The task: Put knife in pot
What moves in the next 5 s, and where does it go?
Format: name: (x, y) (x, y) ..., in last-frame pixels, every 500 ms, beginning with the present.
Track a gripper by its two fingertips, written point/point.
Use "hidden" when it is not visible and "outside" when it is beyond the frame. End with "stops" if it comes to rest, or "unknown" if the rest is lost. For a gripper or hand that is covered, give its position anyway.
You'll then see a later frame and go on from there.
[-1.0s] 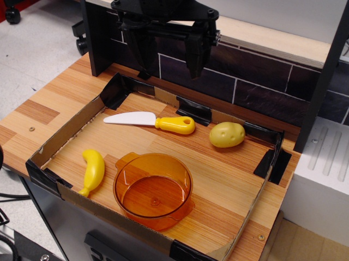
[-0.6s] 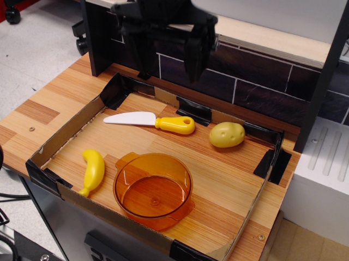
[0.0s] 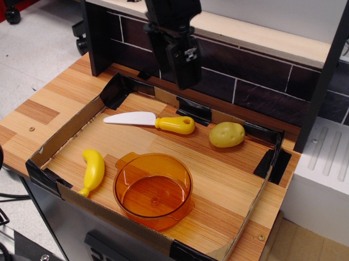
toy knife with white blade and yellow handle: (151, 121) (151, 121) (151, 121) (151, 121) (151, 121) (153, 118) (154, 109) (152, 99) (140, 121) (120, 151) (112, 163)
black robot gripper: (166, 71)/(188, 88) (166, 80)/(178, 100) (165, 88)/(168, 113) (169, 100)/(171, 124) (173, 111)/(174, 136) (175, 117)/(176, 127) (176, 108)/(177, 118) (175, 98)/(176, 109) (167, 123)/(166, 135) (148, 155)/(146, 167) (139, 169)/(136, 181)

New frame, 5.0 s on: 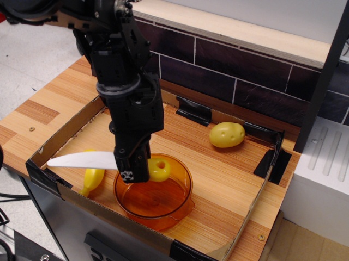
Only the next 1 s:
toy knife with white blade and yellow handle: (112, 163) (130, 177) (134, 179)
black robot gripper: (139, 169)/(136, 181) (158, 134)/(156, 161) (170, 59)/(172, 80)

